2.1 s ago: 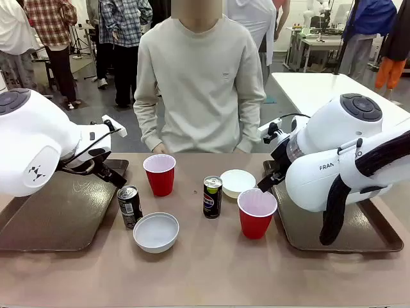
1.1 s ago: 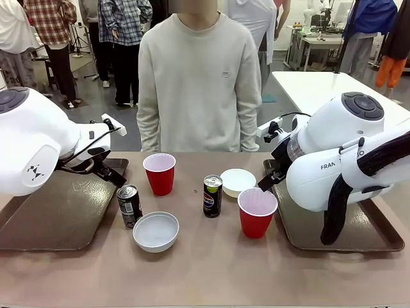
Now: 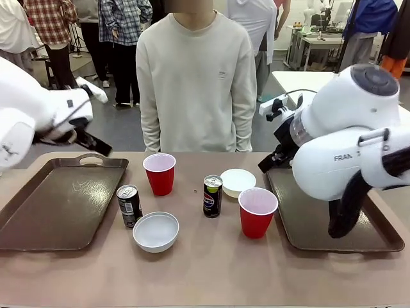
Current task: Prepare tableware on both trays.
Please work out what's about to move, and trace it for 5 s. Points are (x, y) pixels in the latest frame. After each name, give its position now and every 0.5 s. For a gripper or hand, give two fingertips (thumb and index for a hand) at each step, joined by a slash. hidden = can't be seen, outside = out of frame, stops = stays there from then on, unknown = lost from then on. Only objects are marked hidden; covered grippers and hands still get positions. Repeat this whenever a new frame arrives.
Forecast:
black Pepsi can: (130, 207) (130, 207) (130, 207) (130, 207) (130, 207) (130, 207) (130, 207) (130, 207) (132, 201) (144, 171) (156, 141)
hand on the left: outside outside outside outside outside outside outside (156, 143)/(151, 148) (130, 157)/(120, 167) (141, 139)/(132, 152) (153, 120)/(144, 137)
robot's left gripper: (108, 154)/(83, 141) (91, 187)/(66, 172) (82, 184)/(57, 172) (47, 135)/(45, 148) (4, 132)/(8, 156) (7, 137)/(5, 158) stops
robot's right gripper: (287, 156)/(263, 170) (312, 186)/(284, 204) (306, 185)/(278, 200) (347, 142)/(339, 130) (379, 173)/(387, 151) (381, 184)/(382, 163) (385, 186)/(385, 165) (385, 187)/(385, 165) (365, 177)/(358, 158) (328, 162)/(303, 152) (301, 172)/(271, 170)

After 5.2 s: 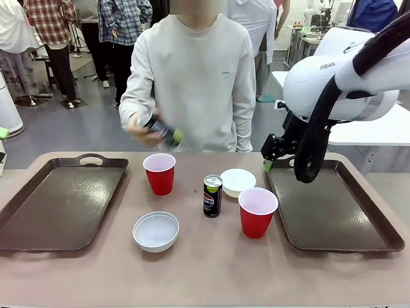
black Pepsi can: (160, 129) (195, 72) (135, 120) (92, 157) (67, 179) stops
black Pepsi can: (213, 196) (213, 196) (213, 196) (213, 196) (213, 196) (213, 196) (213, 196) (213, 196) (213, 196) (214, 193) (220, 179)
white bowl: (238, 184) (238, 184) (238, 184) (238, 184) (236, 184) (231, 174) (269, 134) (291, 152) (312, 170) (327, 184) (342, 186)
hand on the left: (157, 113)/(149, 131) (188, 60)/(209, 74) (140, 103)/(125, 123) (104, 146)/(75, 156) (102, 127)/(94, 135) outside outside outside outside outside outside
hand on the right: outside outside outside outside outside outside outside outside (217, 145)/(221, 155) (202, 182)/(226, 199) (209, 175)/(223, 184)
robot's right gripper: (298, 172)/(268, 170) (299, 170)/(269, 170) (264, 171)/(236, 174) (257, 181)/(241, 184) (250, 181)/(246, 182) (248, 168)/(247, 169) (293, 131)/(292, 131) (332, 167)/(330, 167) (329, 165)/(328, 165) (346, 178)/(344, 178) (363, 178)/(362, 179)

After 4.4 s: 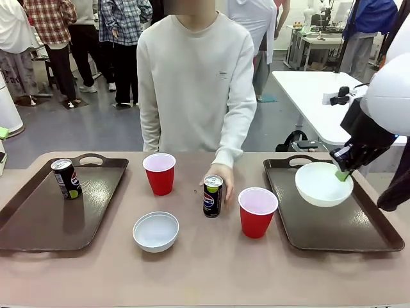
black Pepsi can: (213, 196) (219, 182) (243, 176) (279, 176) (316, 176) (331, 176) stops
white bowl: (324, 184) (339, 186) (349, 188) (356, 191) (363, 193) (342, 197) (317, 203) (316, 209) (315, 214) stops
hand on the right: (201, 184)/(227, 201) (208, 176)/(224, 187) (227, 167)/(237, 174) (255, 156)/(261, 163) (283, 145)/(286, 152) outside outside outside outside outside outside
robot's right gripper: (341, 177)/(339, 177) (362, 178)/(360, 179) (363, 178)/(362, 179) (379, 174)/(378, 174) (398, 180)/(397, 181) (350, 185)/(348, 186) (332, 197)/(331, 198) (330, 205)/(329, 206) (334, 207)/(323, 209) (353, 186)/(329, 191) (388, 186)/(353, 193)

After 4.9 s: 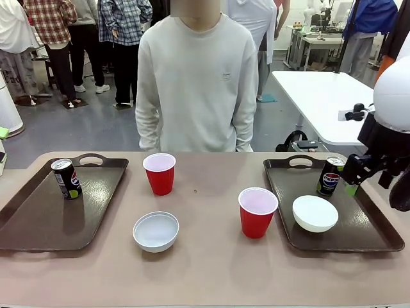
red plastic cup: (160, 174) (160, 174) (161, 174) (164, 169) (187, 101) (193, 76) (194, 66) (202, 87) (162, 134) (124, 161) (110, 169)
hand on the left: outside outside (172, 168)/(151, 184) (170, 158)/(149, 175) (176, 100)/(199, 110) (177, 78)/(212, 85) (177, 67)/(212, 74) (190, 83)/(208, 93) (166, 127)/(152, 140) outside outside
robot's left gripper: (6, 137)/(4, 159) (6, 137)/(4, 159) (5, 137)/(4, 159) (5, 137)/(4, 159) (5, 137)/(4, 158) (7, 136)/(5, 157) (66, 131)/(41, 138) (78, 171)/(52, 163) (88, 189)/(63, 180) (56, 218)/(33, 206) (34, 218)/(12, 205)
robot's right gripper: (384, 187)/(351, 194) (381, 199)/(352, 205) (407, 171)/(408, 148) outside outside stops

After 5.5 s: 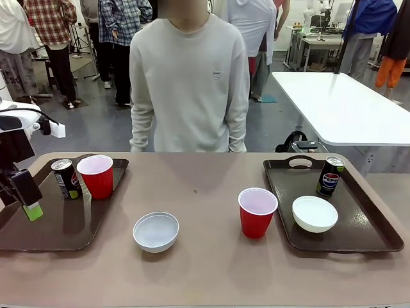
light gray bowl: (156, 232) (156, 232) (156, 232) (156, 232) (156, 232) (156, 232) (157, 233) (128, 222) (92, 207) (78, 206) (68, 208)
red plastic cup: (258, 212) (258, 212) (258, 212) (258, 212) (258, 212) (258, 212) (258, 214) (230, 155) (195, 81) (229, 104) (282, 152)
hand on the right: outside outside outside outside (228, 135)/(228, 143) (240, 180)/(263, 187) (240, 205)/(273, 211) (226, 155)/(234, 161) (209, 85)/(184, 92) (233, 104)/(226, 111) (268, 146)/(292, 152)
robot's left gripper: (35, 218)/(12, 205) (81, 212)/(54, 198) (134, 209)/(101, 202) (149, 210)/(116, 205) (156, 228)/(126, 223) (145, 233)/(138, 232) (143, 235)/(138, 234) (138, 228)/(137, 227) (84, 203)/(82, 203) (34, 206)/(32, 206) (45, 208)/(43, 208)

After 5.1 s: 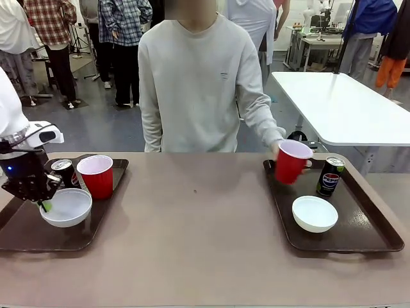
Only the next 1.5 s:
light gray bowl: (66, 208) (67, 211) (68, 214) (69, 217)
red plastic cup: (292, 161) (294, 164) (297, 168) (299, 171)
robot's left gripper: (48, 210)/(46, 210) (66, 213)/(34, 214) (61, 215)/(36, 217) (84, 203)/(55, 206)

